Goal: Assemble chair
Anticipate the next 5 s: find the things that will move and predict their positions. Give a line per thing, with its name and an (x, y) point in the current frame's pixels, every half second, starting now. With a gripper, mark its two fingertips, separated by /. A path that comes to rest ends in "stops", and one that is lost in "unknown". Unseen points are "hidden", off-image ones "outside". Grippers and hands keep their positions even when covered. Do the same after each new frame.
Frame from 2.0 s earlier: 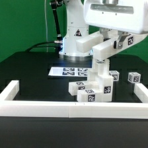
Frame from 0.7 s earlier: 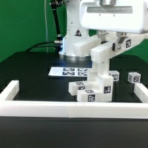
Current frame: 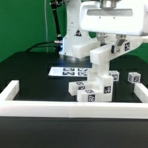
white chair back: (115, 46) (114, 48) (123, 51) (126, 51) (125, 48) (120, 49) (115, 49) (112, 50) stops
gripper: (105, 51)/(113, 52) (104, 52)/(112, 54) (110, 53)/(118, 55) (115, 55)/(123, 56) (115, 50)/(123, 51) (110, 53)/(119, 54) (104, 52)/(112, 53) (101, 53)/(109, 54) (100, 53)/(108, 54) (101, 53)/(109, 54) (100, 53)/(107, 54)

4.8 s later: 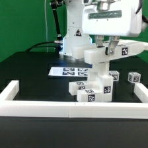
white chair back: (113, 50) (111, 50) (114, 51) (114, 51) (116, 51) (116, 51) (120, 51) (127, 55) (136, 60) (142, 63) (142, 63)
white chair seat with legs: (95, 82) (95, 82) (97, 82) (98, 82) (99, 82) (99, 83) (103, 83) (110, 83) (118, 83) (123, 83) (123, 83)
gripper: (101, 53)/(108, 54) (100, 53)/(107, 54) (100, 53)/(106, 54) (100, 54)/(105, 55) (102, 54)/(107, 55) (102, 54)/(107, 55) (105, 54)/(107, 55) (106, 54)/(107, 55) (105, 54)/(108, 57) (105, 55)/(109, 57) (104, 56)/(108, 58)

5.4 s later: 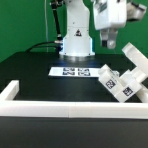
white chair back: (142, 63) (142, 63) (140, 65) (134, 71) (134, 72) (134, 72) (134, 72) (134, 72) (132, 71) (128, 69) (125, 68)
white chair seat with legs: (123, 83) (123, 83) (122, 83) (119, 82) (119, 82) (119, 83) (119, 83) (119, 83) (118, 83) (115, 84) (113, 86)
gripper: (105, 46)/(111, 47) (133, 28)/(141, 26) (140, 41)/outside (121, 48)/(129, 49) (107, 50)/(115, 51) (115, 48)/(125, 49) (127, 48)/(138, 49) (123, 51)/(134, 53) (118, 53)/(129, 55) (106, 55)/(117, 57) (102, 59)/(112, 63)

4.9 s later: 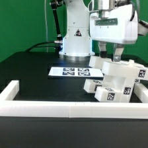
white chair back: (125, 68) (124, 68) (123, 68) (121, 68) stops
gripper: (104, 58)/(114, 61) (96, 61)/(107, 65) (95, 52)/(106, 54) (98, 43)/(108, 42) (100, 44)/(110, 44) (98, 48)/(114, 47) (102, 48)/(121, 49) (103, 52)/(121, 53) (101, 59)/(119, 60) (96, 62)/(114, 64) (101, 62)/(120, 64)

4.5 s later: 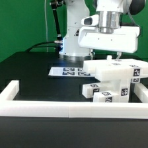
gripper: (96, 62)/(114, 64) (101, 62)/(120, 64) (101, 63)/(120, 65) (106, 62)/(125, 63) (107, 62)/(126, 63) (119, 62)/(138, 62) (122, 64)/(140, 64) (122, 64)/(141, 64) (126, 68)/(143, 67) (128, 68)/(145, 67) (131, 67)/(147, 67)

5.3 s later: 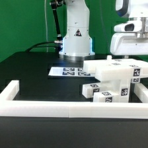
white cube nut with markers: (134, 78) (134, 78) (134, 78) (134, 78) (134, 78) (133, 76) (135, 68) (136, 59) (133, 50) (130, 46) (123, 42)
gripper: (130, 68)/(147, 67) (127, 70)/(144, 70) (125, 71)/(142, 71) (124, 74)/(141, 74) (123, 76)/(140, 76) (128, 76)/(136, 76) (129, 72)/(137, 72) (133, 52)/(141, 52) (128, 49)/(136, 48) (125, 45)/(133, 45) (118, 41)/(126, 40)

